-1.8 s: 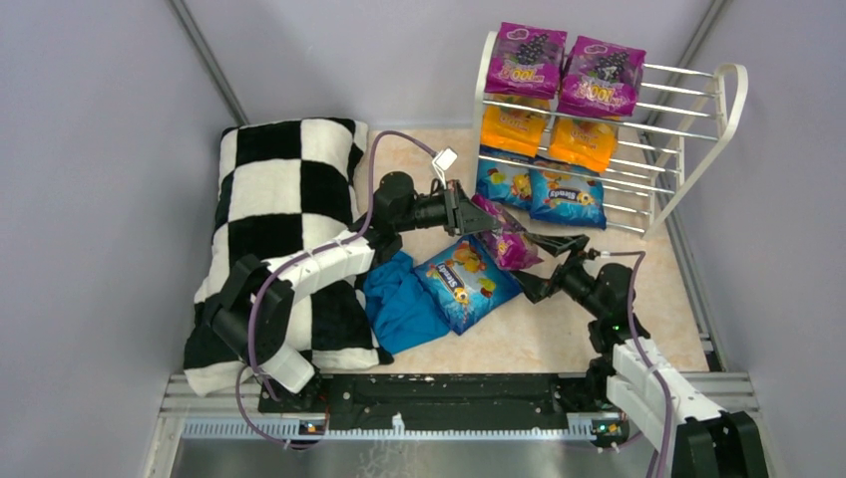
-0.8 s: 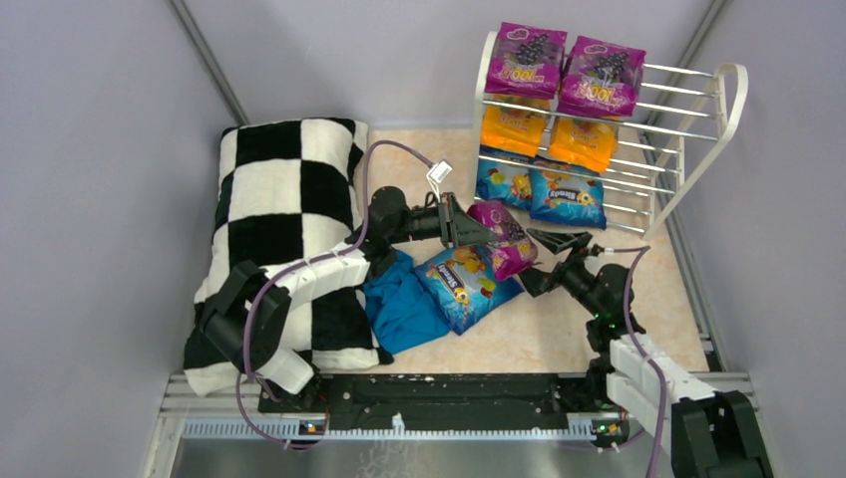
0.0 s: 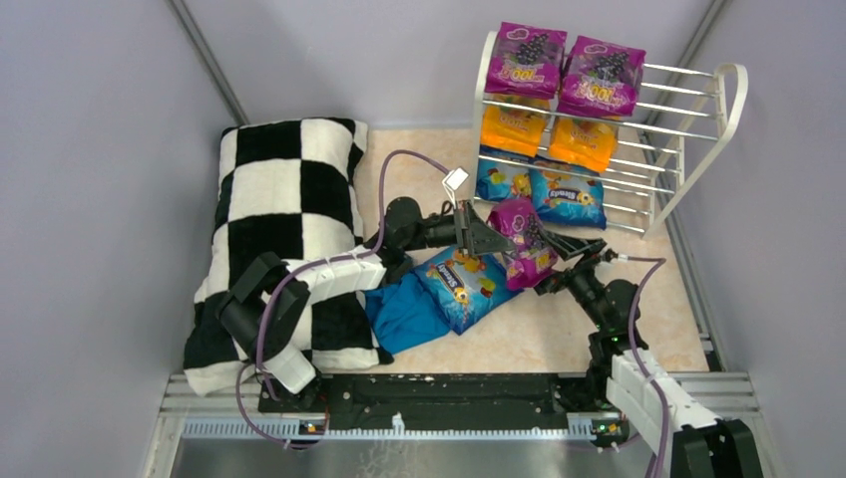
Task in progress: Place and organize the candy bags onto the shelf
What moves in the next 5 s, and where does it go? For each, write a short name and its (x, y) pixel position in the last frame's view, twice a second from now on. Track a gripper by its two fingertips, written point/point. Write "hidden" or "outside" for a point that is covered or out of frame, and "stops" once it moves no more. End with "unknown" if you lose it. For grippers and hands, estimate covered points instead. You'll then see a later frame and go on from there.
purple candy bag: (522, 243) (525, 238) (532, 232) (589, 167) (645, 102) (703, 58) (697, 64) (683, 71) stops
robot's left gripper: (516, 245)/(516, 245) (509, 248)/(509, 248) (484, 247)/(500, 250) (436, 189)/(466, 203) (397, 184)/(433, 202) stops
robot's right gripper: (542, 230)/(524, 254) (546, 227)/(537, 239) (551, 218)/(551, 220) (624, 197)/(627, 199) (725, 87)/(730, 91) (720, 36)/(723, 41) (708, 57)/(708, 61) (693, 66)/(692, 71) (692, 67)/(695, 97) (693, 94)/(695, 104) (686, 94)/(698, 116)

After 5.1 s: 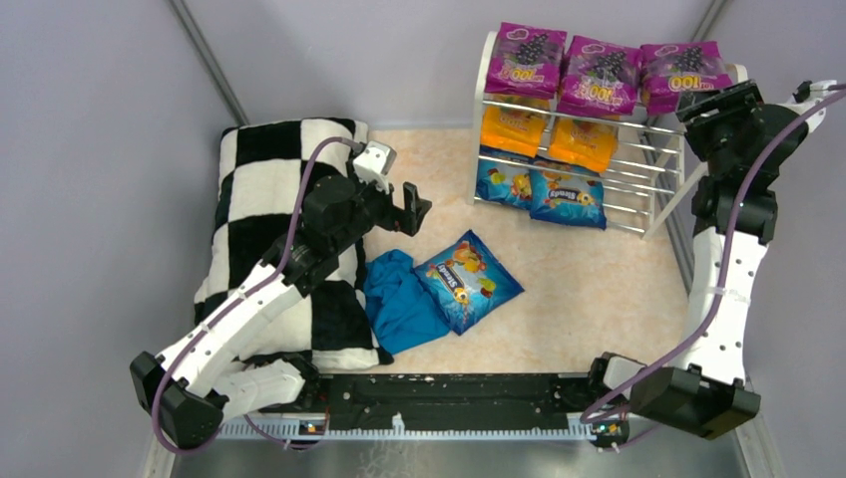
blue candy bag: (468, 281) (468, 281) (468, 281) (468, 281) (474, 278) (505, 262) (502, 263) (500, 265) (500, 267) (508, 269) (510, 272)
robot's left gripper: (393, 186)/(429, 202) (391, 186)/(428, 201) (409, 201)/(442, 214) (444, 276)/(471, 279) (461, 296)/(490, 297) (461, 255)/(492, 254) (455, 304)/(483, 299) (480, 309)/(495, 290) (491, 294)/(493, 292) (500, 292)/(502, 289) (502, 296)/(503, 294)
robot's right gripper: (685, 93)/(698, 117) (573, 164)/(601, 174) (488, 282)/(515, 284) (504, 267)/(520, 273) (511, 279)/(511, 280) (521, 293)/(521, 293) (503, 297)/(503, 297) (500, 291)/(500, 291) (514, 275)/(525, 289) (510, 272)/(520, 296) (508, 259)/(513, 281)

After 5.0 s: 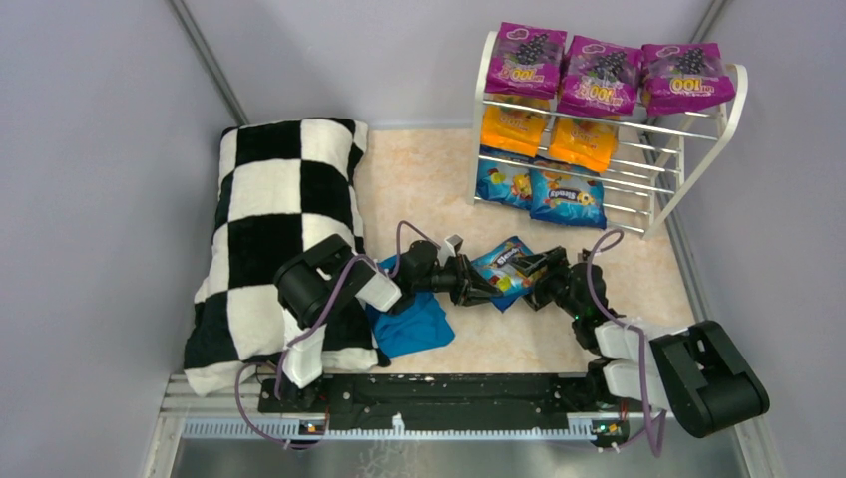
blue candy bag: (510, 272) (515, 276) (529, 269) (562, 241) (587, 220) (600, 210) (605, 204) (608, 200) stops
robot's left gripper: (502, 296)/(503, 294) (480, 303)/(500, 291) (434, 191)/(466, 202) (394, 199)/(431, 213) (390, 198)/(428, 213) (393, 200)/(430, 215) (396, 202)/(433, 217) (398, 205)/(435, 220) stops
robot's right gripper: (508, 258)/(513, 280) (519, 266)/(520, 272) (541, 271)/(542, 276) (588, 231)/(587, 237) (606, 211)/(603, 216) (616, 208)/(613, 212) (615, 195)/(612, 199) (610, 192)/(608, 195) (611, 182)/(607, 196) (592, 189)/(592, 212) (551, 205)/(560, 224)

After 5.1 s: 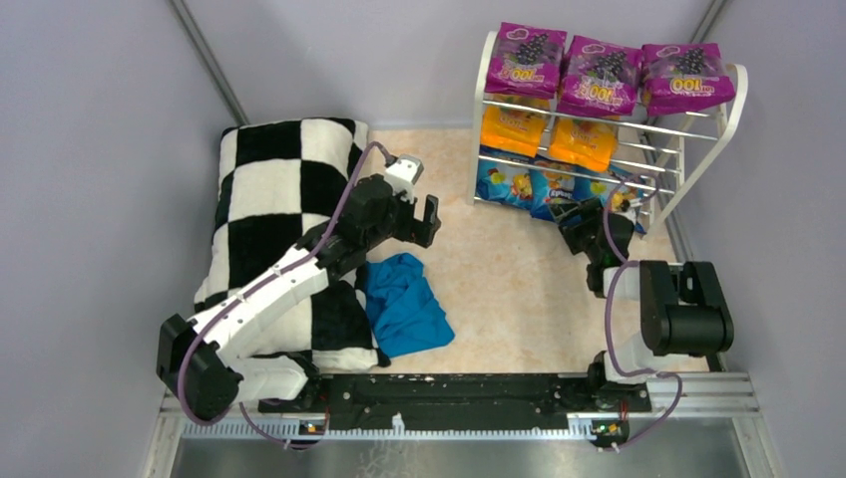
robot's left gripper: (403, 208)/(438, 222) (427, 206)/(457, 208) (424, 213)/(454, 216) (417, 213)/(447, 218) (402, 211)/(433, 218) (399, 213)/(431, 221) (403, 214)/(435, 223) (392, 181)/(427, 194) (312, 116)/(359, 134) (282, 124)/(331, 137) (277, 130)/(327, 142)
robot's right gripper: (550, 205)/(560, 225) (543, 207)/(548, 217) (548, 195)/(549, 196) (540, 195)/(546, 204) (542, 212)/(559, 229) (570, 222)/(582, 236) (567, 204)/(580, 218) (547, 232)/(576, 243) (658, 185)/(708, 185) (667, 178)/(720, 183) (672, 181)/(727, 187)

